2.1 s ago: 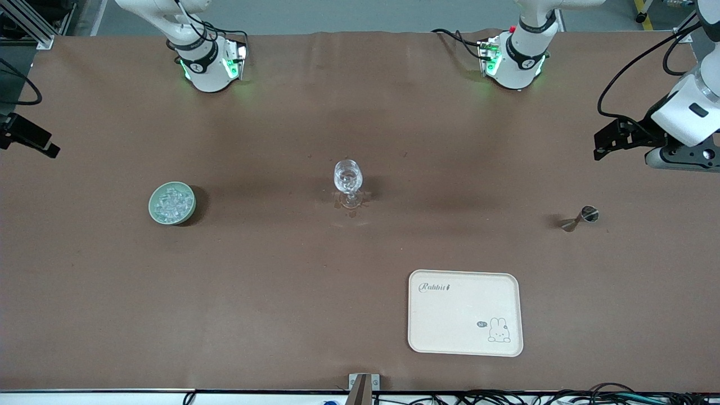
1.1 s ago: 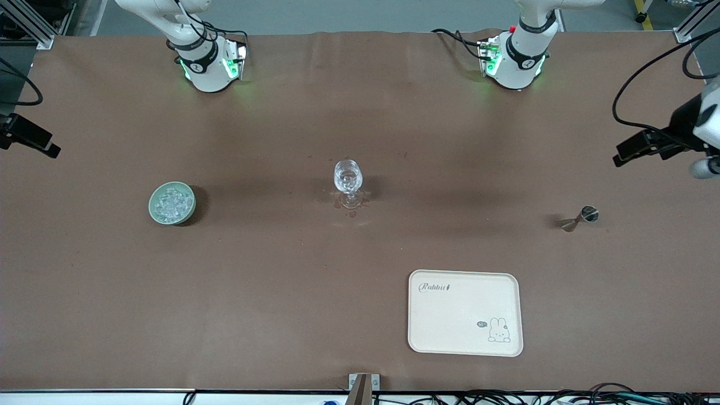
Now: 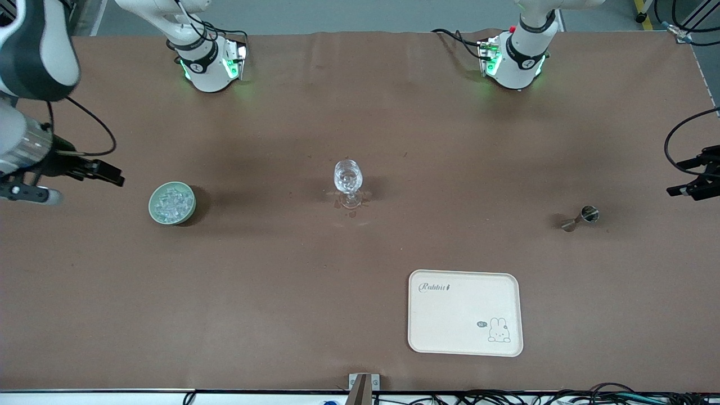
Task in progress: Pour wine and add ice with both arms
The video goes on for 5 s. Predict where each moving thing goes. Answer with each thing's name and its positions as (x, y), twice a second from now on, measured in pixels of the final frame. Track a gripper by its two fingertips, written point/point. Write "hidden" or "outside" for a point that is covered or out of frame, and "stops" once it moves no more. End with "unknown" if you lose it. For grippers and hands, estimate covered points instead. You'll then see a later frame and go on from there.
clear ice cube: (178, 197) (178, 197) (178, 197) (178, 197) (178, 197) (178, 197) (178, 197) (178, 197) (177, 197) (174, 197) (157, 196)
robot's left gripper: (669, 192)/(678, 168) (652, 205)/(655, 179) (625, 210)/(623, 183) (614, 219)/(608, 191) (600, 225)/(594, 196) (597, 230)/(590, 201) (585, 232)/(578, 204) (580, 231)/(574, 205) (577, 228)/(573, 213) (574, 224)/(572, 217) (581, 223)/(578, 216)
robot's right gripper: (84, 177)/(120, 182) (125, 190)/(157, 194) (144, 199)/(173, 201) (148, 205)/(176, 205) (155, 200)/(180, 200) (156, 202)/(178, 201) (158, 202)/(178, 201) (162, 202)/(176, 202) (166, 203)/(173, 203) (162, 201)/(169, 201) (146, 200)/(154, 200)

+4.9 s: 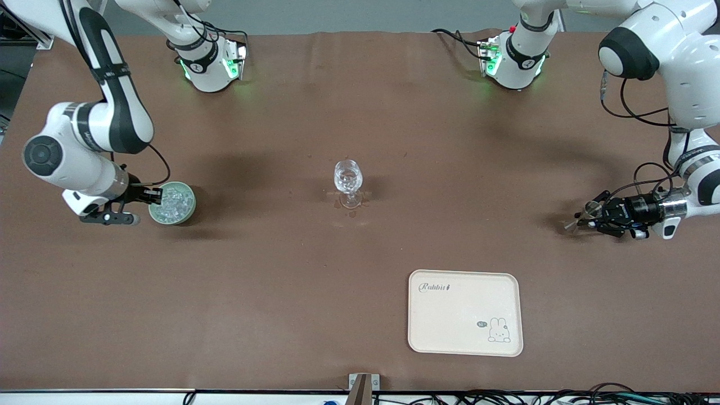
steel jigger: (584, 216) (587, 205) (562, 185) (506, 179) (446, 184) (412, 185) (379, 185) (371, 182) (367, 179) stops
clear ice cube: (163, 197) (121, 186) (72, 169) (41, 152) stops
robot's left gripper: (578, 223)/(576, 216) (582, 214)/(580, 207) (556, 187)/(556, 181) (498, 183)/(500, 176) (431, 193)/(433, 185) (395, 195)/(396, 188) (381, 198)/(382, 191) (372, 192)/(374, 185) (369, 188)/(371, 181) stops
robot's right gripper: (151, 200)/(158, 201) (111, 192)/(120, 192) (54, 174)/(65, 175) (21, 157)/(32, 159) (25, 158)/(37, 159) stops

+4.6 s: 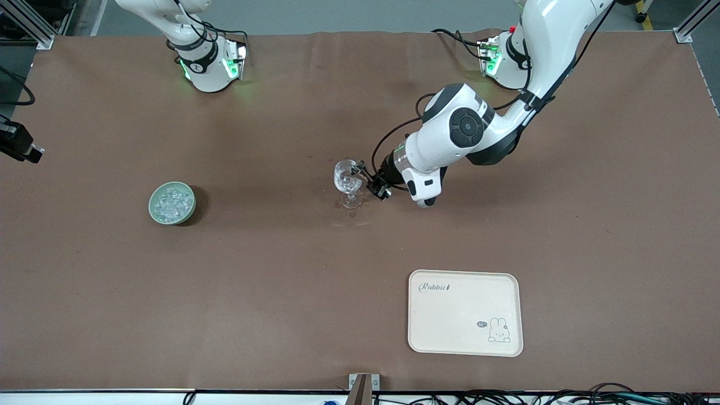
steel jigger: (363, 174) (365, 176) (367, 178) (367, 178) (367, 180) (365, 174) (399, 185) (447, 216) (467, 261) (471, 283) (473, 296)
clear ice cube: (43, 151) (43, 151) (44, 151) (44, 151) (44, 151) (44, 151) (78, 149) (146, 151) (248, 163) (312, 168) (349, 172)
robot's left gripper: (369, 187)/(372, 181) (368, 185)/(371, 179) (368, 185)/(371, 180) (367, 185)/(370, 179) (368, 187)/(371, 181) (365, 185)/(367, 178) (394, 185)/(397, 178) (446, 225)/(446, 217) (466, 272)/(465, 264) (467, 291)/(465, 283) (469, 303)/(467, 295)
robot's right gripper: (27, 157)/(38, 159) (27, 157)/(38, 159) (27, 157)/(38, 159) (27, 157)/(38, 159) (27, 157)/(38, 159) (27, 157)/(38, 159) (46, 156)/(56, 157) (131, 151)/(141, 153) (241, 173)/(249, 177) (305, 174)/(313, 179) (328, 172)/(336, 176)

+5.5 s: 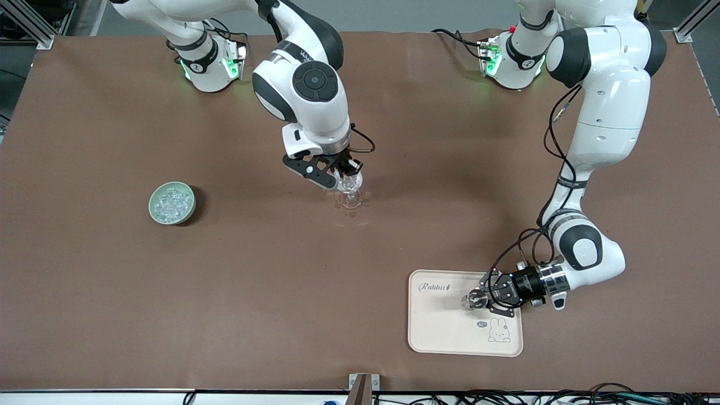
robot's left gripper: (471, 306)/(468, 299) (470, 308)/(467, 301) (479, 316)/(471, 296) (498, 309)/(488, 276) (520, 294)/(518, 261) (594, 292)/(586, 256) (617, 284)/(617, 253) (604, 252)/(636, 241) (583, 203)/(625, 200) (559, 167)/(600, 165) (566, 167)/(608, 165)
robot's right gripper: (335, 170)/(342, 173) (337, 170)/(344, 174) (337, 172)/(344, 176) (334, 172)/(346, 178) (332, 173)/(348, 181) (283, 171)/(316, 189) (157, 181)/(196, 201) (46, 160)/(93, 174) (4, 151)/(54, 161) stops

